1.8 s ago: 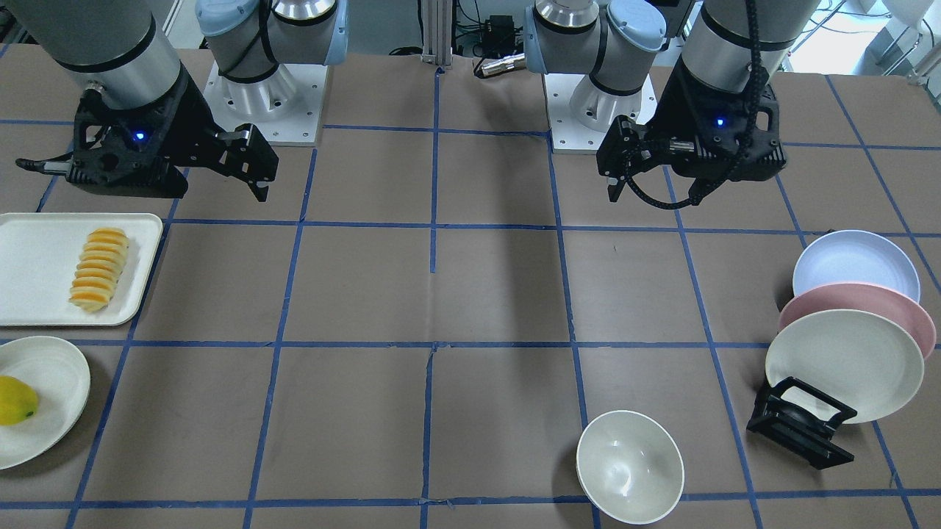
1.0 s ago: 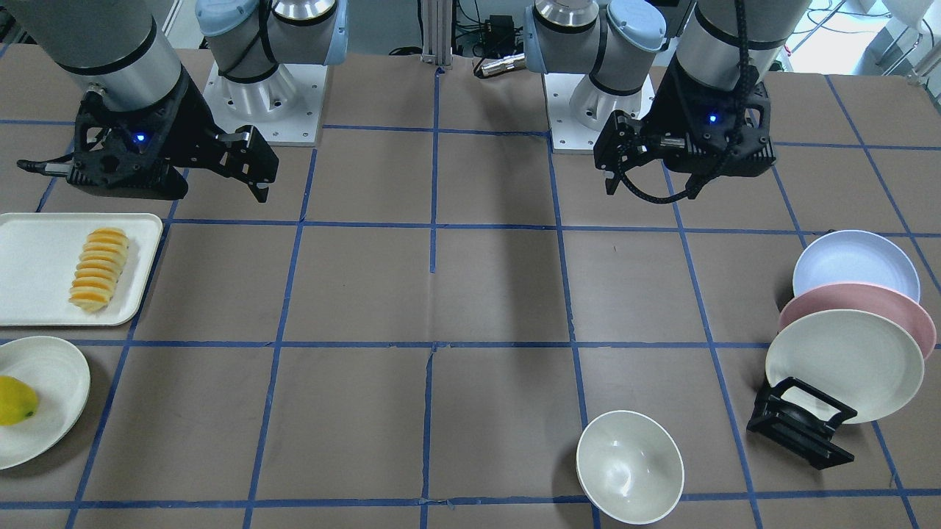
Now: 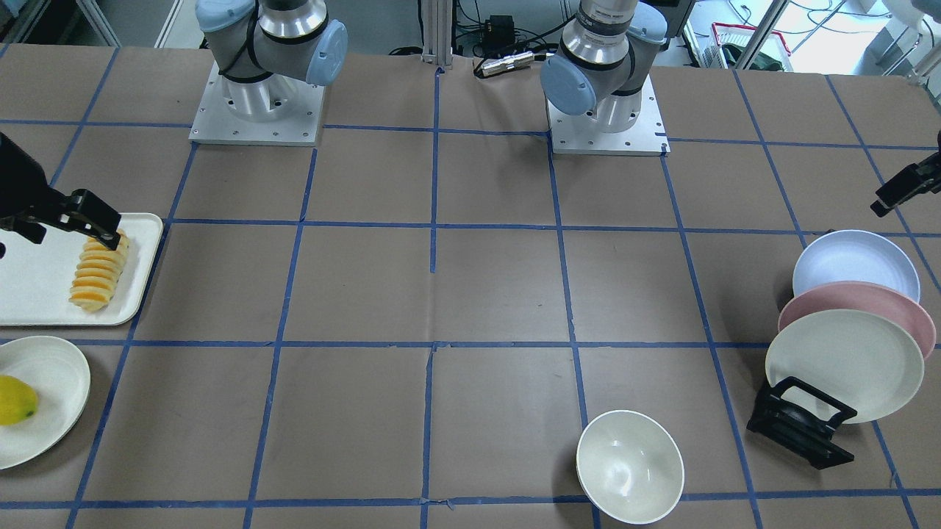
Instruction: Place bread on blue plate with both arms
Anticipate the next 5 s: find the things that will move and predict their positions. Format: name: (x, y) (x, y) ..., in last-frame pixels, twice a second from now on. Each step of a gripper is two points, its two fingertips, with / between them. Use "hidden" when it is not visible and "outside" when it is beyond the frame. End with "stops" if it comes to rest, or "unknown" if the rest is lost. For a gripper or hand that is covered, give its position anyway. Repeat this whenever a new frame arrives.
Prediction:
sliced yellow bread loaf: (99, 269) (99, 269) (99, 269) (99, 269) (99, 269) (88, 264) (71, 256) (53, 248) (89, 243) (135, 238) (170, 236)
light blue plate: (857, 279) (857, 279) (857, 279) (857, 279) (857, 279) (859, 276) (862, 270) (865, 264) (823, 248) (771, 231) (690, 231)
robot's left gripper: (926, 190)/(876, 211) (928, 216)/(886, 235) (921, 237)/(883, 254) (914, 235)/(877, 252) (908, 242)/(880, 255) (899, 248)/(884, 256) (895, 253)/(895, 253) (910, 244)/(910, 244) (913, 207)/(913, 207) (874, 198)/(874, 198) (747, 223)/(747, 223)
robot's right gripper: (117, 244)/(48, 238) (94, 262)/(33, 259) (110, 273)/(53, 273) (119, 280)/(66, 280) (124, 280)/(74, 281) (108, 279)/(87, 279) (79, 272)/(70, 272) (55, 264)/(45, 264) (92, 254)/(84, 254) (151, 251)/(143, 250) (172, 253)/(165, 251)

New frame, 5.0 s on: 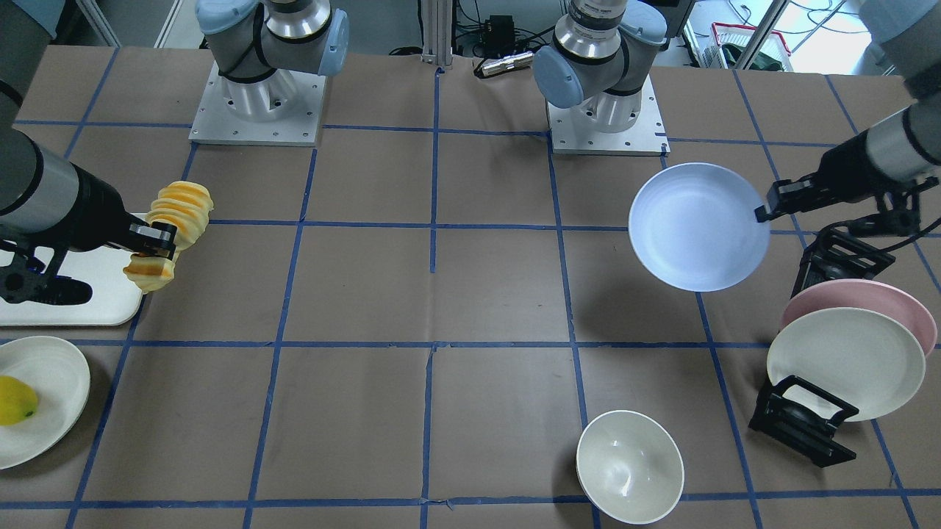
sliced yellow bread loaf: (169, 235) (182, 241) (214, 253) (282, 273) (351, 298) (400, 319) (435, 333) stops
light blue plate: (698, 226) (571, 290) (478, 333) (451, 336) (426, 338) stops
robot's left gripper: (757, 219)/(757, 219) (614, 300)/(614, 300) (512, 329)/(512, 329) (484, 328)/(480, 328) (565, 316)/(514, 317) (666, 241)/(596, 236) (672, 198)/(598, 190) (691, 196)/(616, 188) (675, 199)/(602, 190) stops
robot's right gripper: (172, 253)/(164, 251) (180, 253)/(172, 252) (220, 277)/(212, 276) (297, 288)/(290, 287) (354, 312)/(347, 311) (410, 335)/(403, 335) (436, 342)/(430, 342) (449, 345)/(420, 346) (451, 339)/(396, 341) (376, 317)/(314, 311) (285, 259)/(217, 249)

